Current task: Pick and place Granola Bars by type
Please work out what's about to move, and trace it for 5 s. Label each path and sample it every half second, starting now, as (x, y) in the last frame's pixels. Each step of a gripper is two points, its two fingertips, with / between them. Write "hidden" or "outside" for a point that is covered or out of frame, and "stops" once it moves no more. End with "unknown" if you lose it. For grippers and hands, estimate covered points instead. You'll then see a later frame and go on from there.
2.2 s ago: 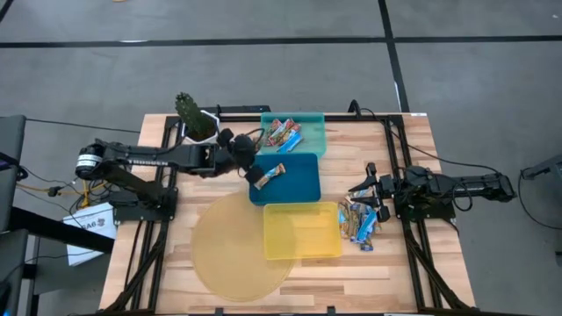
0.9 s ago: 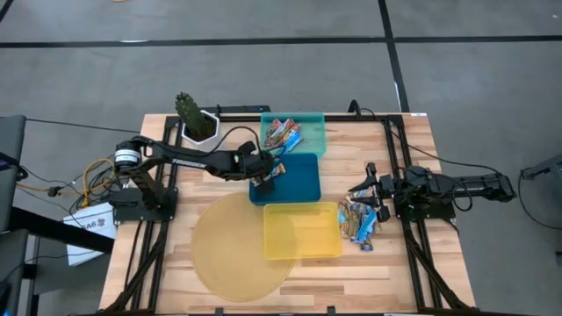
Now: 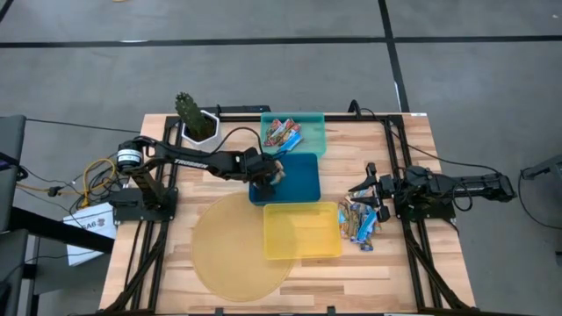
robot's left gripper: (268, 173)/(270, 178) (271, 172)/(274, 179) (273, 177)/(273, 185) (249, 185)/(249, 193) (234, 188)/(234, 195) (229, 187)/(229, 194) (224, 182)/(224, 190) (219, 181)/(220, 189) stops

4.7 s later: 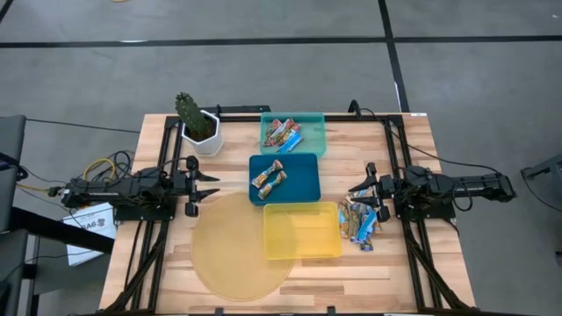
robot's right gripper: (350, 199)/(349, 192) (351, 198)/(349, 192) (350, 191)/(349, 187) (344, 188)/(345, 181) (351, 196)/(352, 189) (360, 192)/(359, 185) (363, 192)/(359, 181) (366, 195)/(362, 183) (364, 196)/(361, 186) (362, 192)/(361, 189) (354, 187)/(355, 184)

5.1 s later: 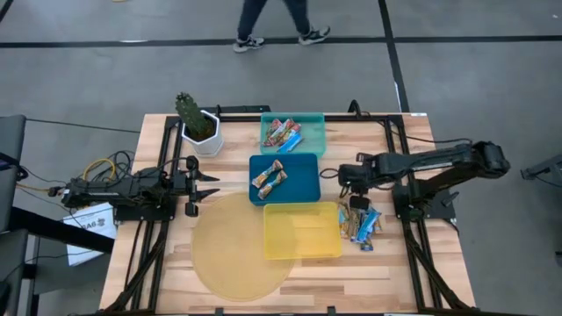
brown granola bar: (350, 185) (346, 169) (330, 164) (314, 163) (298, 165) (287, 167) (293, 173) (291, 176) stops
robot's right gripper: (353, 185)/(353, 182) (342, 174)/(342, 171) (331, 166)/(332, 163) (302, 165)/(303, 162) (282, 163)/(282, 160) (289, 168)/(287, 165) (296, 169)/(294, 167) (295, 177)/(293, 175) (294, 175)/(292, 173) (294, 176)/(291, 172) (294, 172)/(289, 166)

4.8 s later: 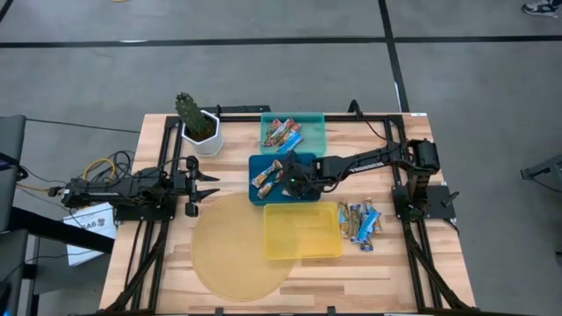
robot's right gripper: (295, 174)/(291, 169) (296, 172)/(293, 166) (313, 166)/(313, 158) (331, 171)/(336, 166) (336, 181)/(343, 178) (354, 192)/(362, 189) (369, 198)/(377, 196) (375, 211)/(383, 210) (370, 224)/(377, 224) (368, 228)/(375, 228) (364, 229)/(371, 230)

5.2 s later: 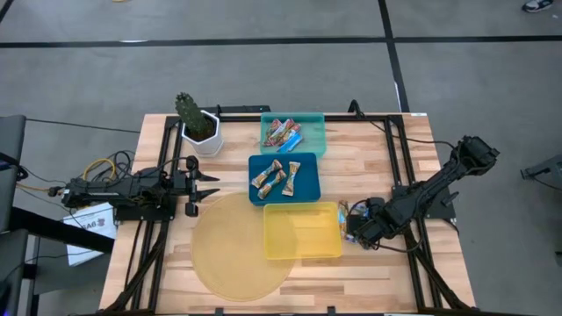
blue granola bar: (366, 226) (364, 224) (362, 221) (360, 219) (359, 212) (357, 207) (340, 206) (318, 202) (303, 205) (293, 213) (288, 222)
robot's right gripper: (364, 229)/(370, 229) (366, 228)/(367, 228) (364, 228)/(364, 228) (363, 221)/(363, 221) (364, 206)/(364, 206) (363, 202)/(363, 202) (340, 207)/(340, 207) (315, 203)/(315, 203) (306, 202)/(306, 202) (293, 216)/(293, 216) (291, 222)/(291, 222)

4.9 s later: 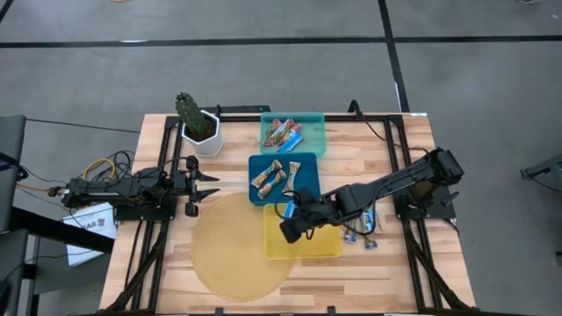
blue granola bar: (289, 219) (286, 230) hidden hidden hidden (283, 233) stops
robot's right gripper: (291, 221)/(291, 221) (290, 234)/(291, 234) (285, 235)/(286, 235) (284, 235)/(287, 232) (282, 235)/(285, 231) (304, 215)/(308, 212) (326, 195)/(331, 191) (349, 194)/(355, 191) (364, 208)/(369, 206) (373, 217)/(378, 215) (374, 220)/(382, 216)

